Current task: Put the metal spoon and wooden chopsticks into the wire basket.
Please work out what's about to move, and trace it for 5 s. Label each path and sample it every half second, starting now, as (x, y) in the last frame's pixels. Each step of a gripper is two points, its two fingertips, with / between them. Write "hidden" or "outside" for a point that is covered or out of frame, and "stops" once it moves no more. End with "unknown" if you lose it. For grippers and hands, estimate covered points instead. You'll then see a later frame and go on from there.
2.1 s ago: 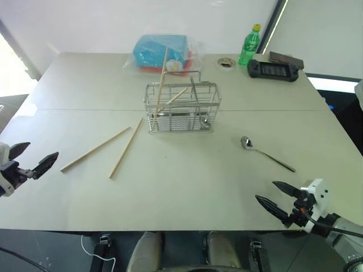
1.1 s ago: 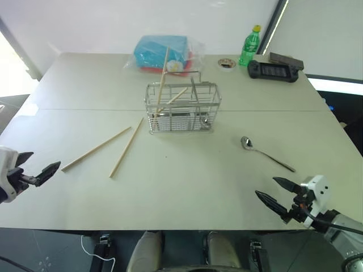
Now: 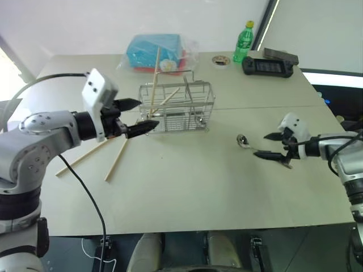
metal spoon: (263, 152) (263, 152) (263, 152) (257, 138) (231, 77) (194, 58) (191, 78) (189, 99) (195, 100) stops
wooden chopstick: (91, 151) (93, 151) (91, 151) (91, 151) (91, 151) (87, 152) (86, 153) (86, 154) (91, 151) (90, 151) (89, 122)
left gripper: (142, 103)/(159, 122) (156, 125)/(168, 148) (163, 130)/(174, 155) (162, 121)/(174, 145) (155, 90)/(171, 111) (149, 82)/(166, 102) (130, 88)/(148, 107) (111, 94)/(130, 112) (86, 129)/(101, 146) (103, 129)/(115, 143) (97, 96)/(106, 107)
right gripper: (263, 137)/(253, 154) (256, 143)/(247, 158) (252, 146)/(250, 148) (248, 131)/(246, 133) (227, 68)/(225, 69) (192, 49)/(189, 51) (214, 67)/(209, 79) (237, 84)/(229, 107) (235, 128)/(227, 149) (235, 137)/(226, 155) (235, 147)/(227, 167)

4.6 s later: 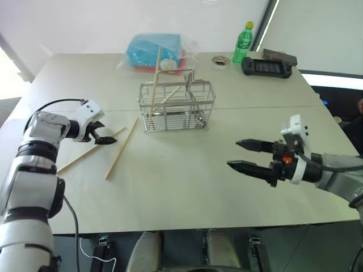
wooden chopstick: (91, 151) (89, 115) (86, 79) (99, 50) (126, 69) (147, 84) (148, 84) (150, 83) (152, 84) stops
wooden chopstick: (123, 148) (123, 148) (123, 148) (123, 147) (122, 148) (122, 148) (122, 147) (124, 147) (118, 95) (112, 43) (124, 11)
left gripper: (105, 126)/(117, 141) (95, 89)/(103, 98) (85, 52)/(89, 56) (90, 6)/(97, 8) (125, 17)/(141, 19) (136, 21)/(162, 25) (113, 58)/(136, 68) (126, 124)/(142, 137) (116, 76)/(127, 84) (106, 29)/(112, 32) (115, 2)/(120, 2)
right gripper: (235, 143)/(227, 162) (235, 148)/(228, 168) (235, 153)/(228, 175) (235, 154)/(227, 176) (235, 152)/(226, 173) (235, 149)/(226, 169) (233, 149)/(224, 168) (231, 151)/(222, 170) (231, 150)/(222, 169) (232, 149)/(223, 167) (233, 147)/(224, 165)

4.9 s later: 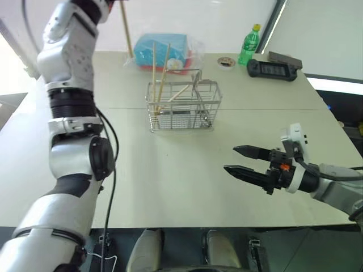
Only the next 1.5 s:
wooden chopstick: (121, 5) (132, 36) (143, 67) (149, 86)
left gripper: (113, 0)/(116, 0) (124, 11)/(136, 11) (134, 22)/(155, 22) (132, 24)/(158, 23)
right gripper: (233, 148)/(223, 167) (235, 141)/(225, 159) (238, 135)/(227, 150) (238, 129)/(227, 145)

